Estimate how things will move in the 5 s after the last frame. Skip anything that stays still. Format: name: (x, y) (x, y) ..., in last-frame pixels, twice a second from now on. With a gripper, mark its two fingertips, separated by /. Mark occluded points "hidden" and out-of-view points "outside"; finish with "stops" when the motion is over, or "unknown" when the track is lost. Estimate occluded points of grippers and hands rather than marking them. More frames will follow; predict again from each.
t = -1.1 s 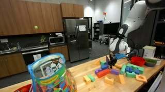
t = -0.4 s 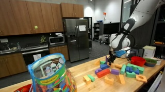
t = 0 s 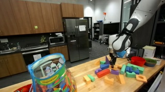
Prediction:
orange notched foam block: (114, 67) (114, 67) (113, 68) (112, 69) (110, 68) (109, 67) (108, 67) (106, 68) (104, 68) (102, 69) (102, 68)
gripper: (114, 66)/(113, 68) (113, 66)/(113, 68) (113, 67)/(113, 69) (111, 68)/(113, 70) (109, 66)/(110, 68) (108, 65)/(110, 67) (107, 65)/(110, 66) (106, 67)/(108, 68) (101, 67)/(104, 69) stops

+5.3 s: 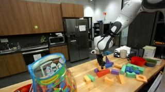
gripper: (101, 67)/(102, 69) (101, 69)/(102, 70) (101, 68)/(103, 70) (102, 69)/(105, 71) (103, 69)/(105, 71) (103, 68)/(106, 71) (103, 68)/(106, 71) (103, 68)/(106, 71) (100, 66)/(105, 71) (96, 61)/(100, 66) (100, 58)/(102, 63)

